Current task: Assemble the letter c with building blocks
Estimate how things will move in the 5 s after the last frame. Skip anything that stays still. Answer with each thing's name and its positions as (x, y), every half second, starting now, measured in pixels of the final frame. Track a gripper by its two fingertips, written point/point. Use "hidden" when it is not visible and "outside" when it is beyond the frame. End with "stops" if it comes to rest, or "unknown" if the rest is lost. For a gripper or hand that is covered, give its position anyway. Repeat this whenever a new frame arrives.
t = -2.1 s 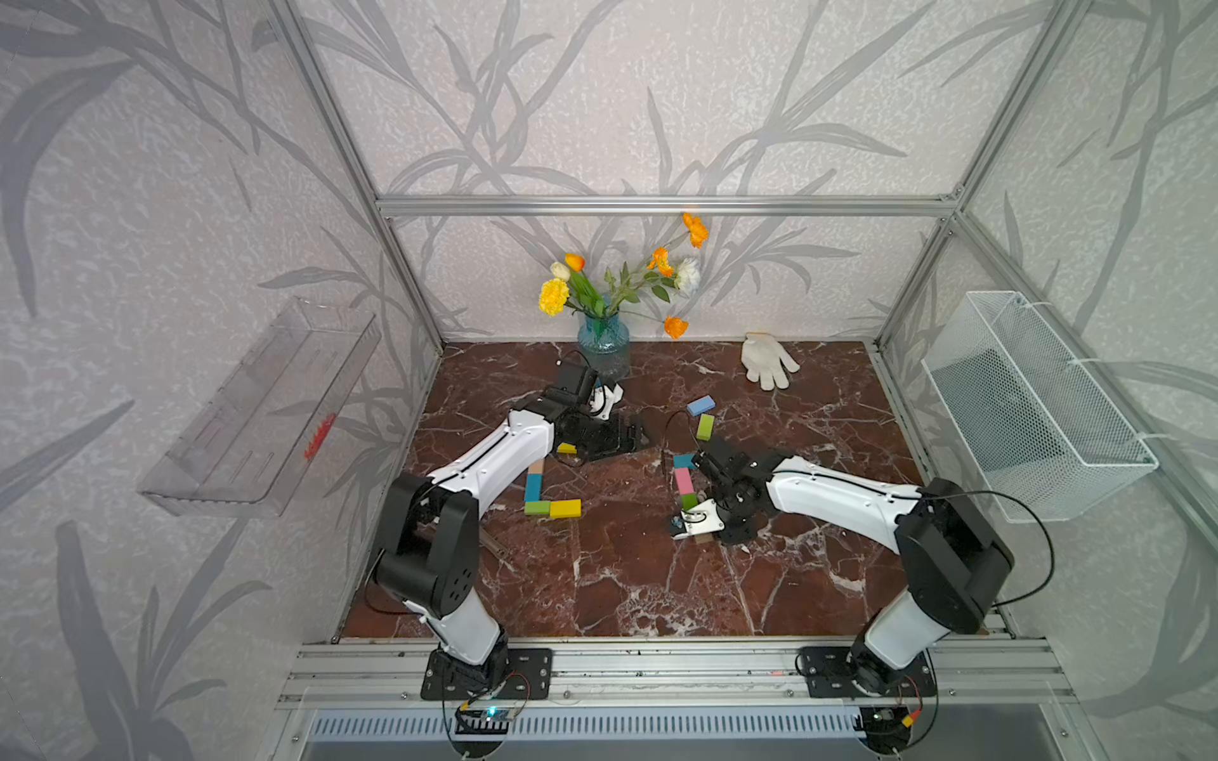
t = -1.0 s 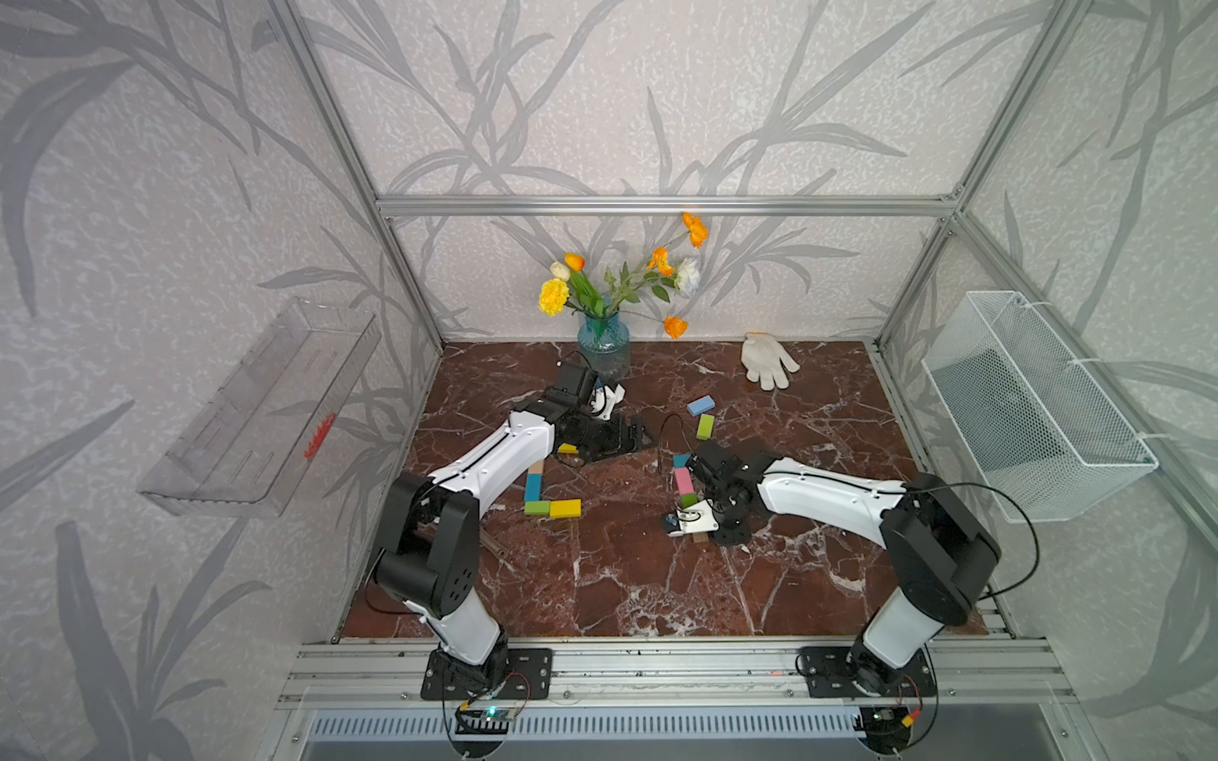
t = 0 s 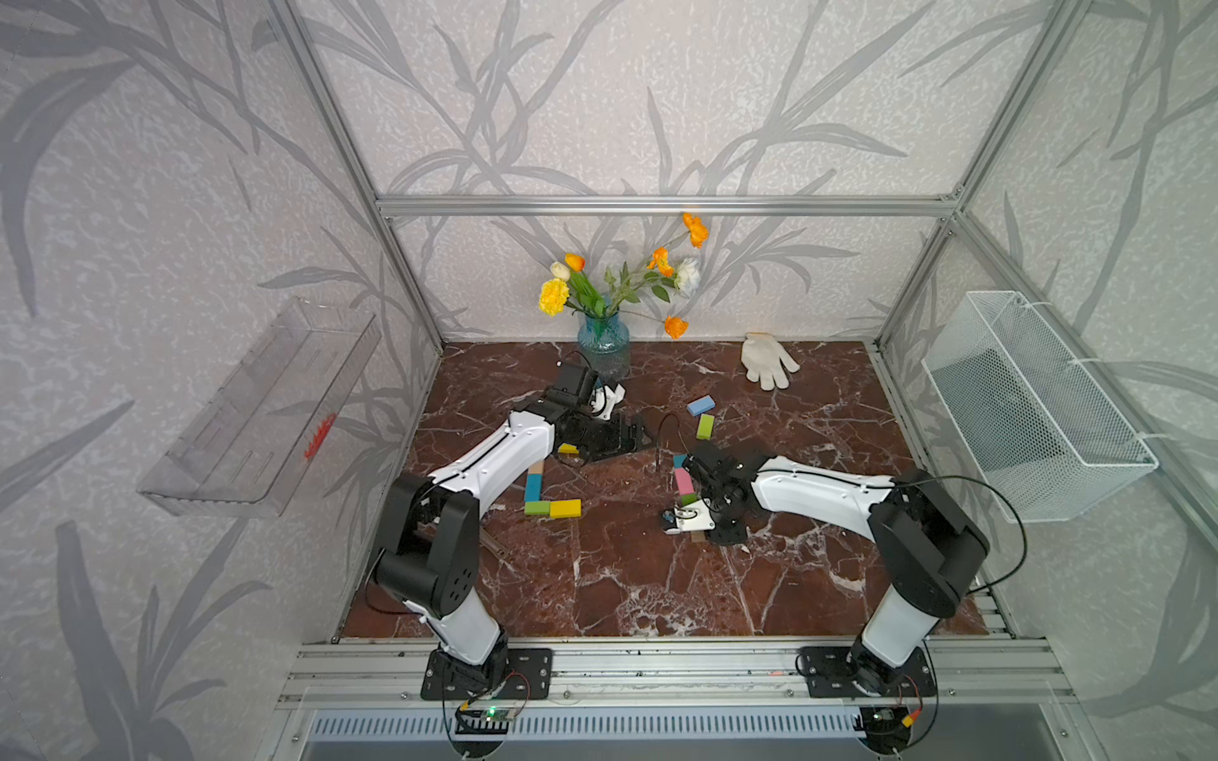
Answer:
robot's left gripper: (621, 452)/(655, 443) (621, 451)/(656, 442) (621, 451)/(656, 442) (621, 452)/(656, 443) (619, 434)/(655, 425) (616, 429)/(653, 423) stops
robot's right gripper: (713, 539)/(710, 526) (710, 541)/(707, 519) (720, 547)/(718, 518) (730, 496)/(746, 474) (721, 441)/(744, 437) (709, 420)/(736, 424) (697, 417)/(725, 423) (699, 425)/(721, 430) (705, 429)/(718, 432) (714, 439)/(727, 438) (720, 450)/(729, 443)

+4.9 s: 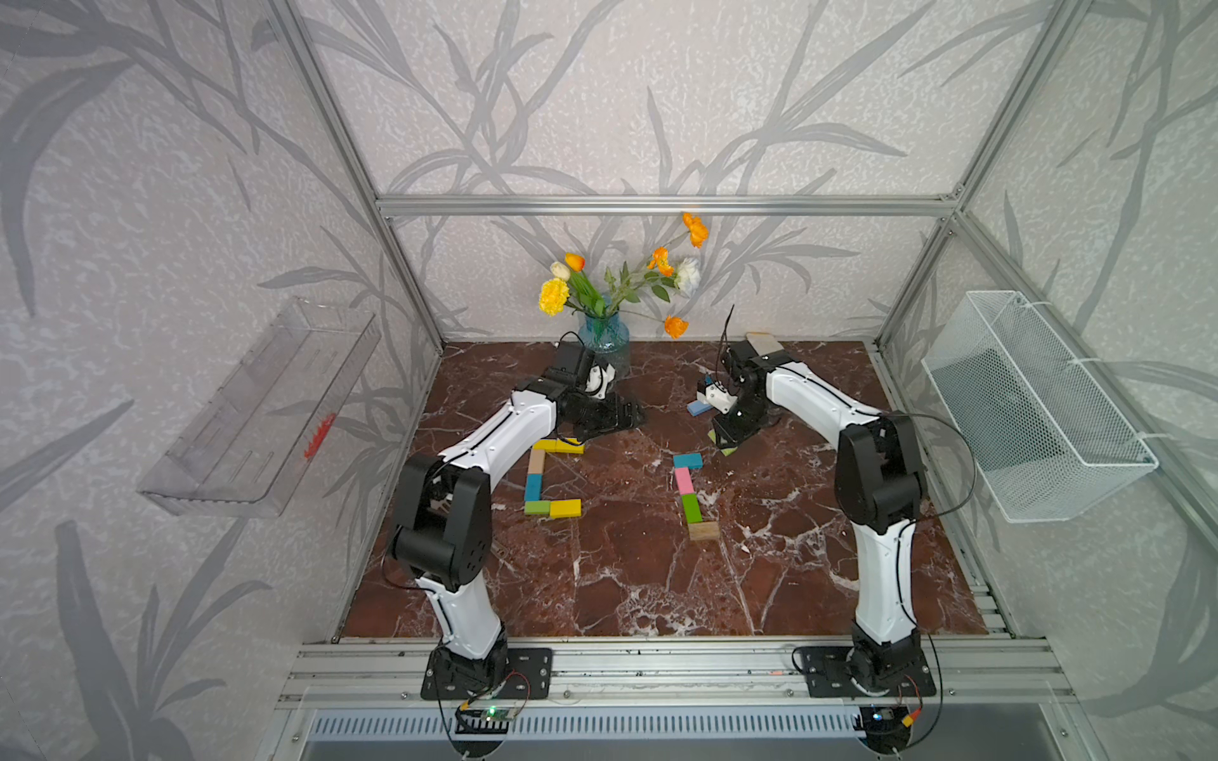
robot's right gripper: (720, 447)/(729, 440) (720, 461)/(723, 451) (724, 464)/(723, 453) (725, 458)/(722, 446) (721, 463)/(719, 451) (720, 464)/(717, 452) (718, 464)/(714, 449) (717, 461)/(715, 446) (703, 459)/(725, 431) (698, 413)/(726, 401) (698, 407)/(723, 416)

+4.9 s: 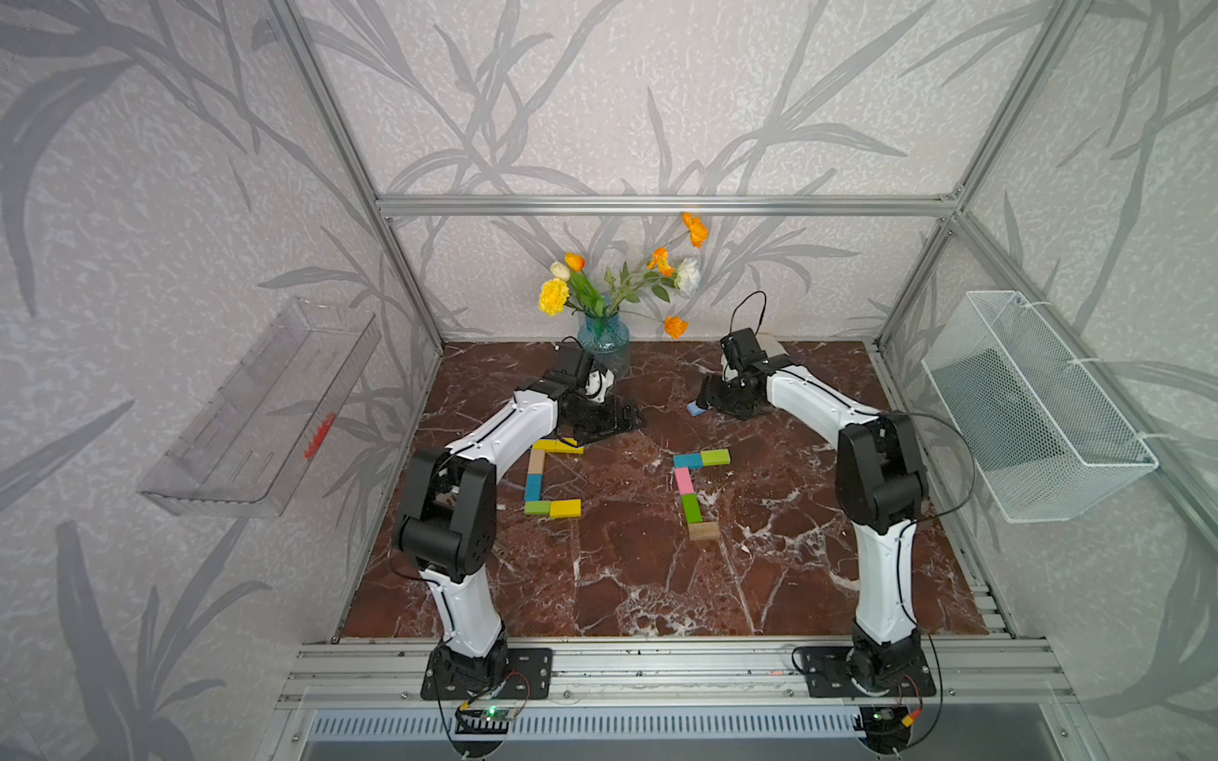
light blue block: (700, 405) (700, 405) (700, 405) (699, 404) (703, 408) (724, 424) (747, 443) (767, 492) (769, 521) (756, 534) (738, 536)
robot's right gripper: (696, 402)/(723, 410) (697, 402)/(715, 412) (697, 400)/(713, 411) (693, 392)/(709, 403) (700, 403)/(711, 408) (714, 419)/(726, 423) (743, 436)/(755, 443) (771, 489)/(783, 500) (774, 505)/(785, 517) (764, 521)/(774, 534) (746, 523)/(754, 537)

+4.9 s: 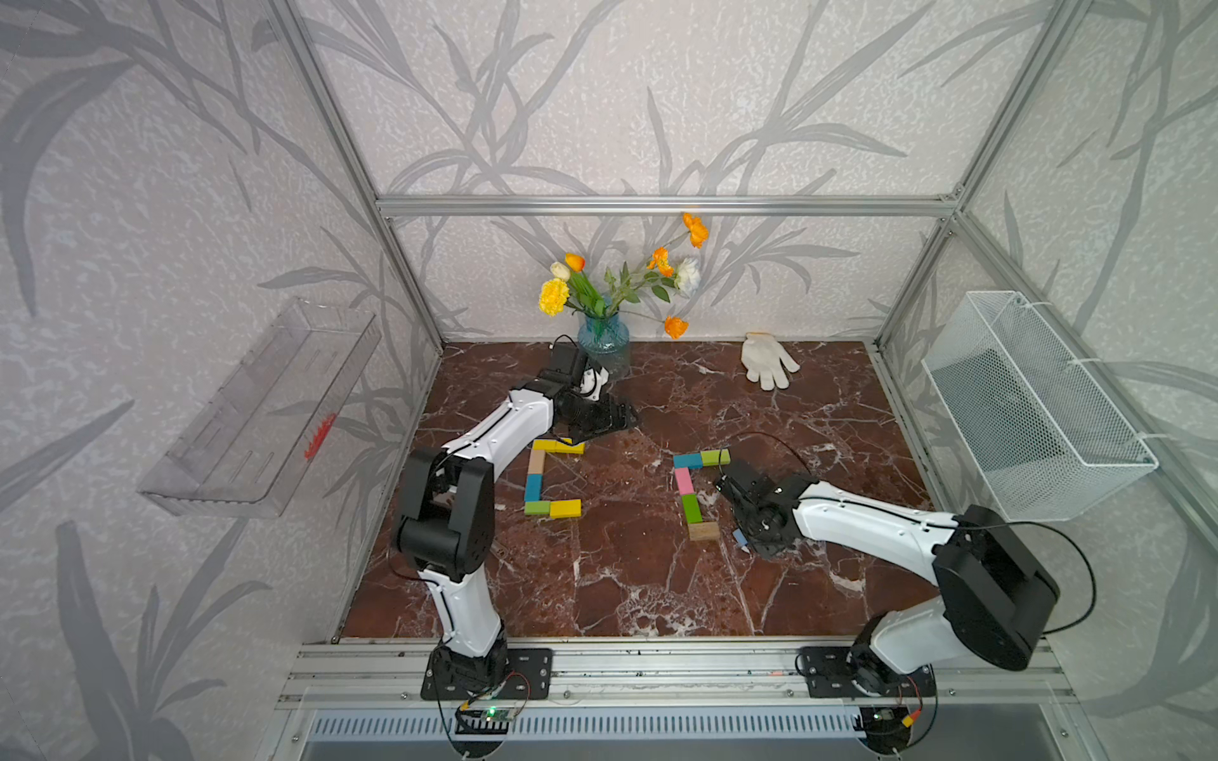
robot's right gripper: (750, 523)/(759, 537) (741, 525)/(748, 539) (737, 521)/(745, 537) (727, 504)/(741, 535) (735, 497)/(772, 536) (784, 507)/(806, 520) (777, 503)/(778, 503) (757, 507)/(758, 507) (753, 510)/(755, 511) stops

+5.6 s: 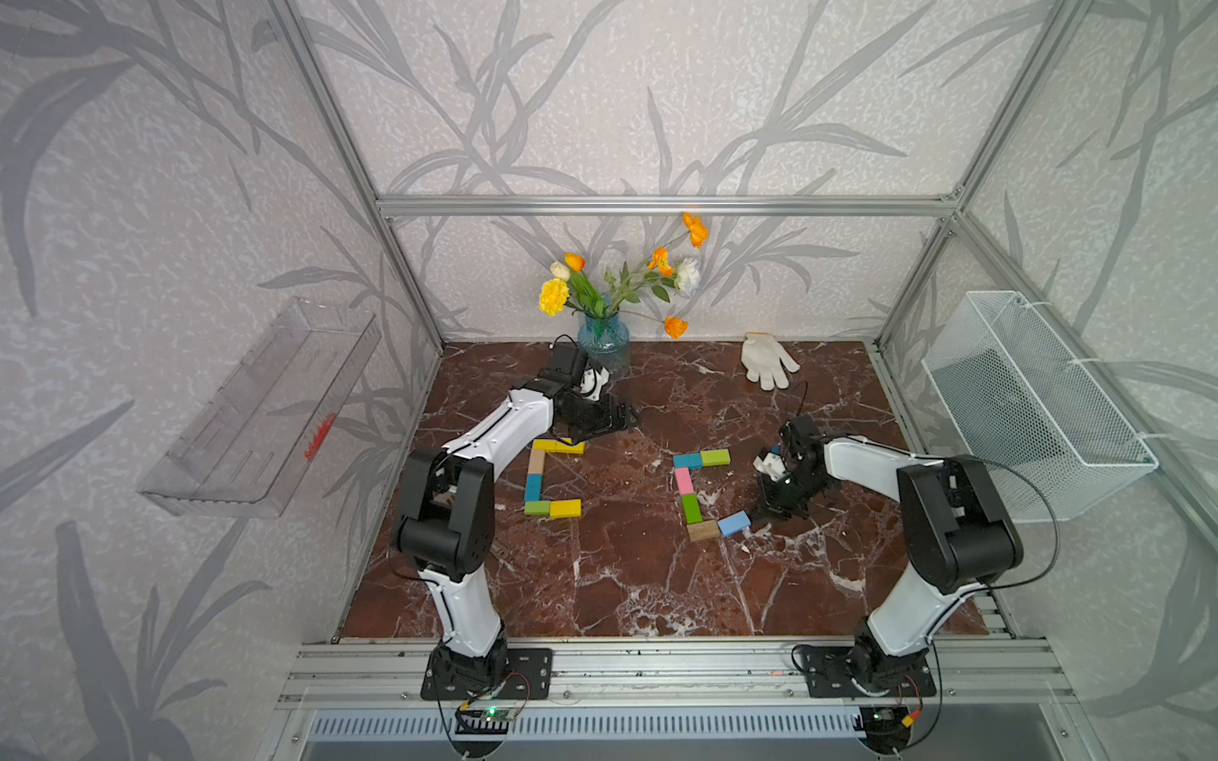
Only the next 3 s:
robot's left gripper: (604, 432)/(639, 422) (603, 432)/(639, 422) (595, 422)/(632, 417) (536, 413)/(581, 419) (474, 441)/(524, 435) (478, 456)/(525, 450) (480, 443)/(526, 436)
robot's right gripper: (751, 521)/(752, 521) (751, 523)/(752, 523) (764, 478)/(780, 480) (792, 458)/(830, 454) (783, 453)/(820, 446) stops

